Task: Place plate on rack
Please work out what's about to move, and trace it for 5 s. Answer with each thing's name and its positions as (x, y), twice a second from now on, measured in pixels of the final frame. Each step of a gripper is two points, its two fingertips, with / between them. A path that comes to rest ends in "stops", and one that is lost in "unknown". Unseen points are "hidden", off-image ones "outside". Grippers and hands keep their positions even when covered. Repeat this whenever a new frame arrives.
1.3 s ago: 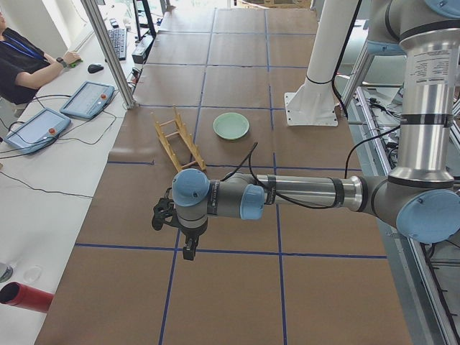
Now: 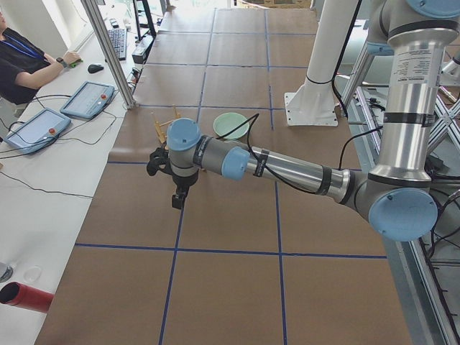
light green plate: (231, 126) (231, 126) (231, 126) (231, 126) (231, 126) (231, 126) (230, 121) (229, 113) (217, 100) (188, 78) (165, 79)
black robot gripper: (177, 209)/(178, 206) (191, 160)/(192, 157) (206, 112)/(206, 109) (213, 108)/(212, 106) (219, 111)/(218, 109) (222, 116)/(221, 114) (222, 111)/(222, 109) (222, 101)/(221, 99) (211, 86)/(210, 84) (184, 63)/(183, 60) (163, 66)/(162, 64)

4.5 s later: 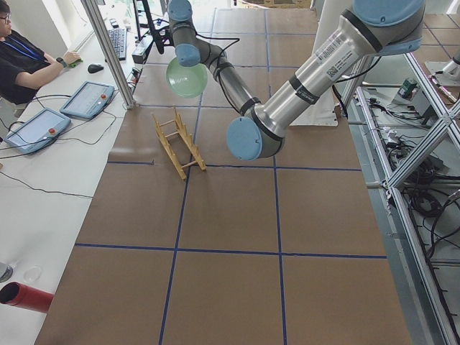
light green plate: (187, 77) (165, 79) (153, 89) (154, 96) (159, 103) (163, 110) (165, 114) stops
black robot gripper: (183, 62)/(183, 60) (162, 66)/(162, 64) (152, 76)/(151, 74) (153, 84)/(152, 82) (157, 92)/(157, 90) (162, 99)/(161, 96) (164, 104)/(164, 101) (164, 109)/(163, 105) (175, 138)/(175, 135) (182, 180)/(182, 177) (188, 224)/(188, 221)

